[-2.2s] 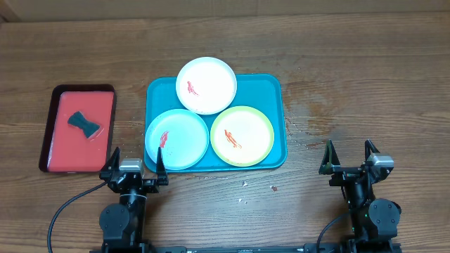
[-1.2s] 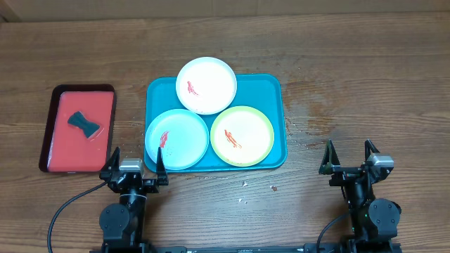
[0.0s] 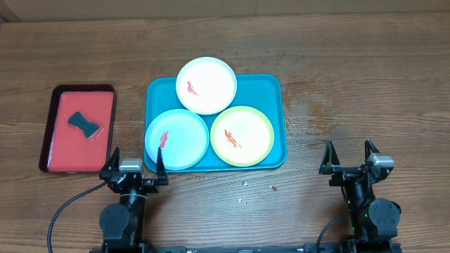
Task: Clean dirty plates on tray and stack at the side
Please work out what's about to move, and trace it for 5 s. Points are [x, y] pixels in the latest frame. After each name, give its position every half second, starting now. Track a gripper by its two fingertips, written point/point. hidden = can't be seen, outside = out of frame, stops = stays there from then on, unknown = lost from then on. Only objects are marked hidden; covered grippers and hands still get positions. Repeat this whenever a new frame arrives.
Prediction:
robot's left gripper: [118, 149]/[157, 149] [118, 149]/[157, 149] [118, 149]/[157, 149] [117, 150]/[156, 149] [117, 143]/[158, 144] [104, 138]/[153, 141] [94, 94]/[141, 95] [58, 124]/[91, 101] [41, 129]/[64, 97] [57, 137]/[77, 108] [78, 135]/[96, 113]

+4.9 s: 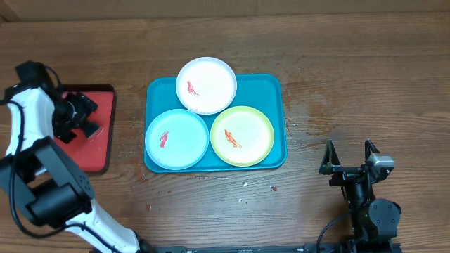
robot's left gripper: [75, 134]/[92, 111] [86, 139]/[99, 125] [83, 138]/[99, 121] [67, 131]/[87, 112] [73, 127]/[81, 119] [87, 137]/[92, 132] [67, 134]/[90, 112] [73, 123]/[76, 120] [86, 134]/[92, 129] [69, 133]/[92, 110] [81, 129]/[81, 129]

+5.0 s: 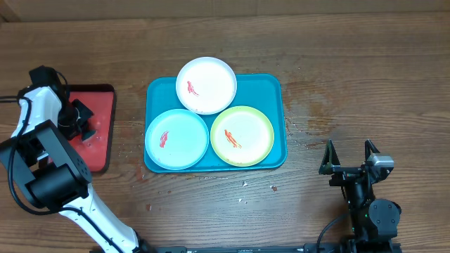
dark green and pink sponge: [83, 128] [58, 106] [76, 124] [74, 121] hidden hidden [54, 90] [51, 92] [50, 87] [62, 92] [91, 100]
robot's left gripper: [81, 129]/[81, 129] [56, 104]/[56, 104] [73, 121]/[73, 120] [66, 108]/[66, 108] [44, 88]/[44, 88] [57, 110]/[57, 110] [46, 83]/[46, 83] [41, 94]/[41, 94] [69, 107]/[70, 107] [48, 93]/[48, 93] [72, 86]/[72, 86]

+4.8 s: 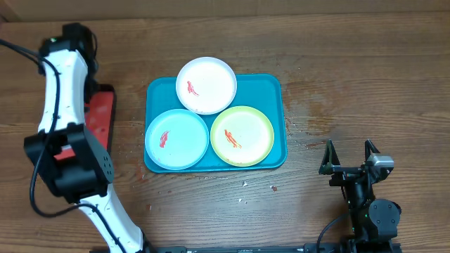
dark green and pink sponge: [81, 103] [107, 95] [155, 120] [179, 135] stops
robot's left gripper: [68, 108]/[68, 108] [108, 85]/[108, 85] [179, 116]/[179, 116] [180, 135]/[186, 133] [172, 104]/[180, 102] [141, 89]/[172, 78] [142, 90]/[173, 79] [140, 92]/[175, 80] [140, 94]/[175, 82] [140, 95]/[174, 82] [139, 96]/[171, 85]
robot's right gripper: [329, 141]/[365, 141] [329, 141]/[365, 141] [329, 141]/[365, 141] [329, 141]/[365, 141] [329, 141]/[365, 141] [343, 152]/[384, 134] [333, 94]/[377, 78] [239, 84]/[269, 78] [203, 98]/[219, 95] [198, 117]/[210, 114] [202, 124]/[212, 121]

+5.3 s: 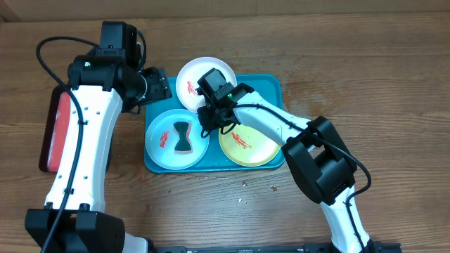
dark green and pink sponge: [182, 137] [183, 137] [183, 137] [182, 137] [180, 138] [173, 139] [158, 140] [161, 137] [167, 134] [141, 132] [73, 114]
light blue plate: [177, 139] [178, 139] [178, 139] [178, 139] [178, 139] [178, 139] [177, 138] [177, 137] [177, 137] [176, 138] [169, 112]
robot's left gripper: [141, 99]/[167, 90] [160, 123]/[177, 117] [169, 134]/[182, 130] [180, 139]/[189, 137] [173, 136]/[182, 134] [177, 134]/[177, 134] [151, 137]/[151, 137] [177, 120]/[177, 120] [160, 130]/[160, 130] [134, 122]/[135, 122] [64, 105]/[64, 105]
robot's right gripper: [204, 124]/[211, 122] [207, 127]/[213, 125] [207, 127]/[212, 126] [207, 127]/[213, 126] [206, 127]/[213, 126] [206, 127]/[213, 126] [207, 128]/[211, 127] [207, 128]/[211, 127] [208, 128]/[211, 127] [208, 129]/[208, 129] [201, 99]/[201, 99]

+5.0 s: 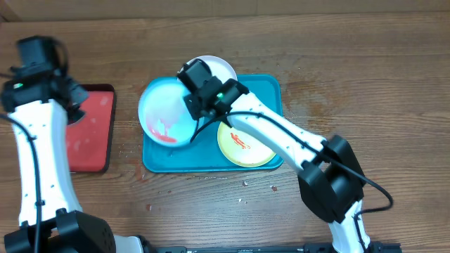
dark green and pink sponge: [73, 114] [65, 122] [65, 122] [66, 122] [67, 121] [67, 120] [67, 120] [69, 119] [71, 118] [73, 117] [77, 113]
light blue plate: [169, 112] [167, 93] [172, 90] [174, 93] [235, 66] [303, 79] [316, 82] stops
white plate: [207, 84] [207, 84] [207, 84] [207, 84] [207, 84] [207, 84] [207, 84] [207, 84] [203, 91] [192, 109] [181, 120]
robot's left gripper: [64, 105]/[64, 105] [55, 116]/[55, 116] [55, 116]/[55, 116] [57, 115]/[57, 115] [57, 114]/[58, 113] [57, 113]/[58, 113] [58, 113]/[58, 112] [61, 111]/[61, 111] [64, 110]/[64, 110] [64, 109]/[64, 109] [70, 105]/[70, 105]
robot's right gripper: [201, 99]/[201, 99] [190, 75]/[190, 75] [192, 71]/[192, 71] [186, 72]/[186, 72] [292, 61]/[292, 61] [344, 87]/[347, 89] [299, 60]/[315, 68] [218, 71]/[246, 67] [231, 79]/[239, 78] [221, 100]/[221, 100] [202, 105]/[210, 101]

